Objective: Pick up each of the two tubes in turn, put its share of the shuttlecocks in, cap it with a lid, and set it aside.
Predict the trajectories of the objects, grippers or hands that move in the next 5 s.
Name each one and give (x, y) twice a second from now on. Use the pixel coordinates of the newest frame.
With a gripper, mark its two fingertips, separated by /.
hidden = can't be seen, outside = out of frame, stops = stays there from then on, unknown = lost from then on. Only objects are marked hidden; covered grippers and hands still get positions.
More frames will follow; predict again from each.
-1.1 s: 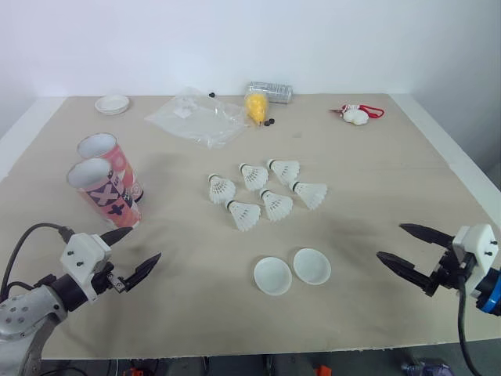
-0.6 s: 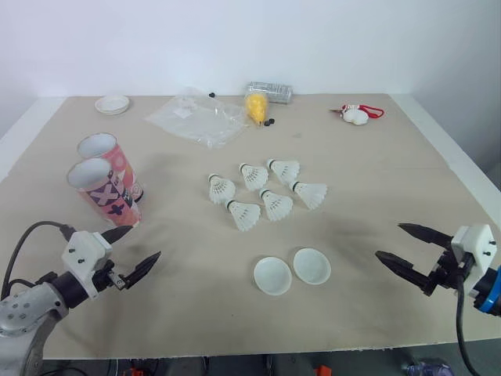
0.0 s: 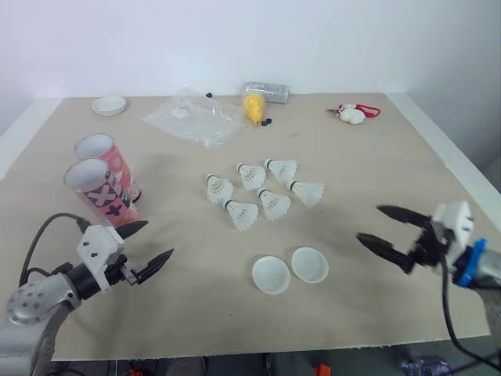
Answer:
pink tube with dark X pattern: (104, 194) (104, 194) (104, 194) (102, 194) (97, 194) (106, 197) (134, 205) (161, 212) (190, 211) (194, 215) (190, 218)
left gripper: (174, 249)/(149, 222) (155, 240)/(122, 227) (136, 231)/(95, 231) (128, 223)/(86, 224) (132, 215)/(91, 212) (141, 216)/(103, 209) (158, 230)/(127, 213) (176, 243)/(152, 216) (184, 246)/(175, 214) (181, 248)/(178, 216) (178, 252)/(174, 219)
right gripper: (356, 236)/(376, 207) (317, 226)/(329, 194) (278, 216)/(282, 182) (263, 211)/(266, 176) (265, 209)/(268, 175) (267, 210)/(270, 176) (272, 213)/(275, 178) (277, 217)/(280, 180) (275, 222)/(280, 184) (266, 223)/(274, 185) (253, 222)/(259, 183)

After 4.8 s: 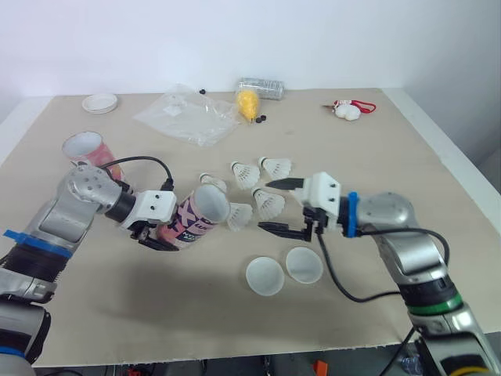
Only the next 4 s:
pink tube with dark X pattern: (193, 218) (187, 219) (179, 217) (179, 220) (179, 218) (179, 216) (179, 215) (182, 211) (188, 209)
white shuttlecock: (240, 215) (240, 215) (240, 215) (239, 214) (236, 213) (236, 212) (231, 207) (251, 190) (233, 178)
left gripper: (179, 250)/(175, 218) (176, 255)/(171, 222) (171, 252)/(164, 219) (167, 255)/(162, 222) (167, 254)/(163, 221) (166, 251)/(163, 218) (167, 250)/(163, 218) (169, 245)/(167, 214) (172, 242)/(171, 211)
right gripper: (258, 224)/(265, 185) (246, 218)/(250, 180) (240, 216)/(253, 180) (228, 239)/(246, 212) (219, 230)/(241, 209) (217, 224)/(238, 206) (224, 216)/(235, 208) (254, 203)/(265, 196) (243, 192)/(254, 183)

